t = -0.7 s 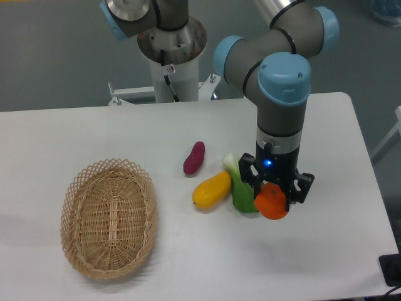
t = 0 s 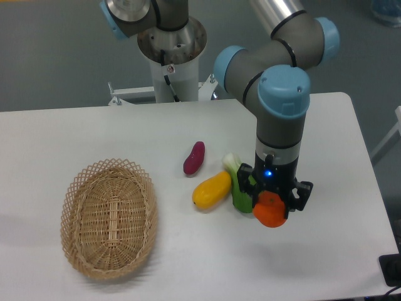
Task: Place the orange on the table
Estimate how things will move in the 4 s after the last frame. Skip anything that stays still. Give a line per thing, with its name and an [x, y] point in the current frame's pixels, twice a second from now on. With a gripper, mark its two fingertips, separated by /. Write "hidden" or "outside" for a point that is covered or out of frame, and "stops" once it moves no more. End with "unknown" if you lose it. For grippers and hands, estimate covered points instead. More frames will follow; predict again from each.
orange: [271, 209] [246, 225] [221, 241] [217, 247] [214, 248] [214, 249] stops
gripper: [283, 215]/[258, 206] [261, 236]/[236, 233] [234, 245]/[211, 241] [231, 252]/[209, 246] [226, 252]/[203, 246] [229, 252]/[201, 245] [233, 254]/[199, 244] [259, 256]/[220, 245] [293, 215]/[251, 201]

